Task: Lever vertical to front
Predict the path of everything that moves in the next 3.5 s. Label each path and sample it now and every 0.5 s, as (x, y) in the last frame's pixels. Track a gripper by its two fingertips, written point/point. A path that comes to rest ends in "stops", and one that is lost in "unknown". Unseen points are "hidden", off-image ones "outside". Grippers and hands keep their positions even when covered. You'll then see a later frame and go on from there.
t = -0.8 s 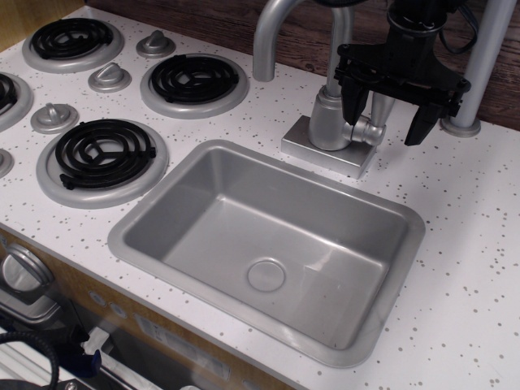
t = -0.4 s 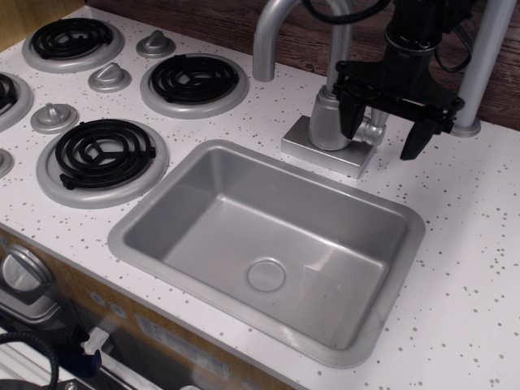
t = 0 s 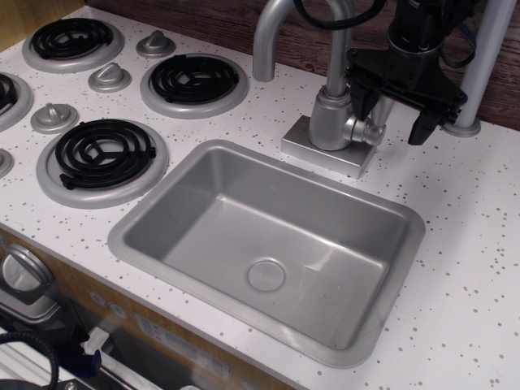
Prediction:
silver faucet lever: (379, 110) (379, 110) (379, 110) (379, 110) (379, 111) (368, 130) (364, 142) (362, 146)
black robot gripper: (361, 119)/(414, 144) (368, 95)/(419, 122) (368, 96)/(417, 122) (369, 97)/(401, 114) (369, 98)/(396, 114) (353, 138)/(378, 148) (363, 161)/(377, 166) (370, 168)/(379, 170)

